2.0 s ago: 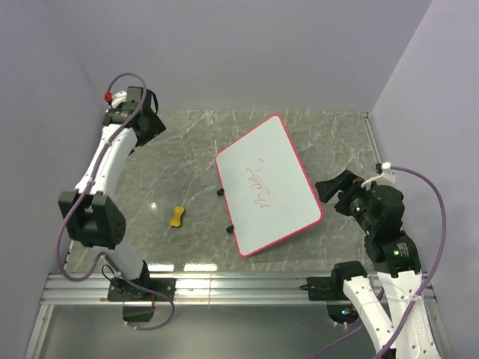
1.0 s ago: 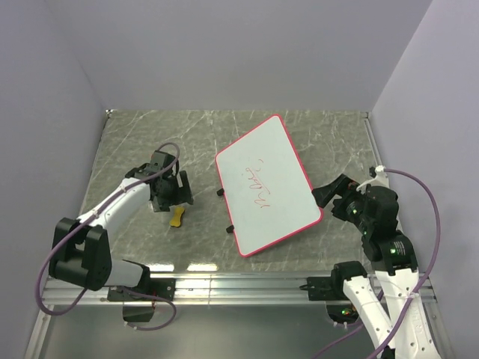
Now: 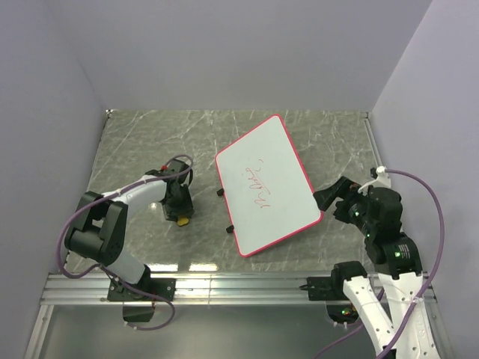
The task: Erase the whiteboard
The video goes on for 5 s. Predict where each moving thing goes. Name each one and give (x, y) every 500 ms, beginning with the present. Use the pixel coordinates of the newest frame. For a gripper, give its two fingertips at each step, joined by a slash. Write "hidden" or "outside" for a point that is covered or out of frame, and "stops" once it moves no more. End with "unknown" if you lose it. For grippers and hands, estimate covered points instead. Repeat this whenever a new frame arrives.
yellow bone-shaped eraser: (180, 216) (180, 216) (181, 215) (180, 215) (225, 167) (267, 178) (251, 173) (253, 167) (265, 160) (244, 162) (251, 183)
robot's left gripper: (178, 220)/(190, 216) (176, 220)/(191, 215) (178, 218)/(187, 215) (179, 217)/(185, 215) (219, 170)/(224, 169) (265, 182)/(271, 182) (251, 177)/(255, 176) (251, 170)/(255, 169) (272, 162)/(277, 161) (241, 164)/(246, 163) (264, 184)/(269, 183)
robot's right gripper: (315, 192)/(336, 202) (306, 178)/(326, 186) (302, 178)/(322, 186) (296, 176)/(316, 184) (291, 168)/(303, 173) (292, 169)/(293, 169) (294, 173)/(294, 173) (295, 175)/(295, 175) (295, 176)/(295, 176) stops

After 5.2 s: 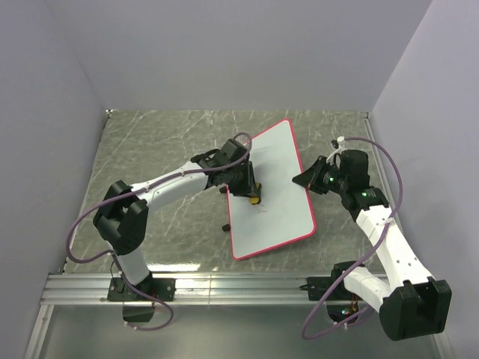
yellow bone-shaped eraser: (256, 194) (253, 192) (268, 188) (271, 193) (261, 196) (275, 200) (271, 202) (264, 204) (261, 203) (249, 199) (220, 180)
robot's left gripper: (253, 196)/(258, 195) (250, 194)/(254, 193) (266, 191)/(271, 190) (266, 194)/(271, 195) (260, 200)/(265, 200) (265, 199)/(270, 198) (272, 208)/(277, 207) (259, 206)/(264, 205) (271, 213)/(276, 213) (247, 202)/(251, 201) (222, 186)/(227, 184)

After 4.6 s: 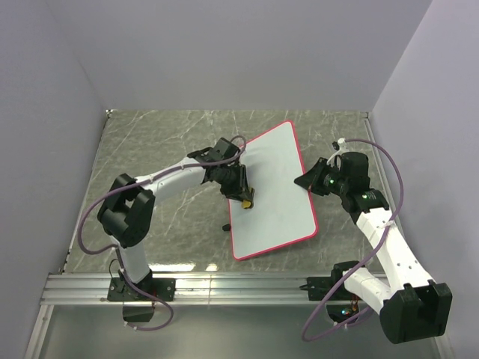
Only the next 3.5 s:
yellow bone-shaped eraser: (248, 198) (211, 174) (183, 189) (176, 199) stops
robot's left gripper: (246, 201)/(250, 200) (212, 177)/(216, 175) (177, 192)/(182, 191) (169, 199)/(189, 195) (168, 195)/(189, 191) (168, 186)/(191, 180) (185, 177)/(209, 171) (196, 162)/(219, 157)
robot's right gripper: (296, 181)/(298, 181) (293, 182)/(295, 183) (293, 182)/(295, 183) (294, 183)/(295, 184) (289, 184)/(309, 189) (299, 167)/(320, 171) (326, 191)/(346, 190) (330, 213)/(350, 212)

